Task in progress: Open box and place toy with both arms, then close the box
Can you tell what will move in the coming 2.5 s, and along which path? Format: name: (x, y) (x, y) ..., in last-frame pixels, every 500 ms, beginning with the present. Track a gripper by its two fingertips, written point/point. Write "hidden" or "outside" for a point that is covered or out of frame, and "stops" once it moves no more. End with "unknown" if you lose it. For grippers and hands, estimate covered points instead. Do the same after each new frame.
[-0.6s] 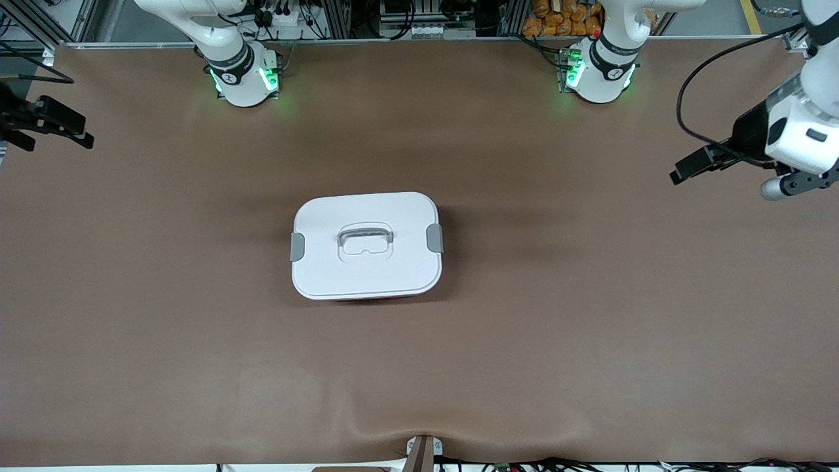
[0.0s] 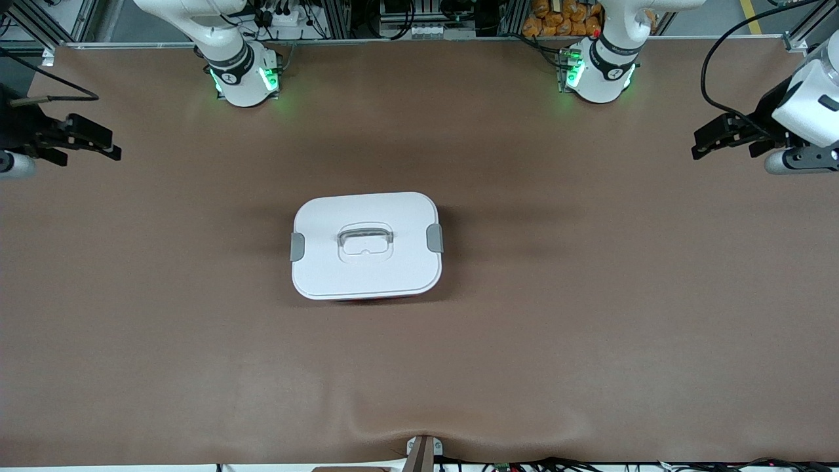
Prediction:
robot's right gripper: (70, 161)/(119, 156) (93, 175)/(138, 169) (89, 178)/(134, 172) stops

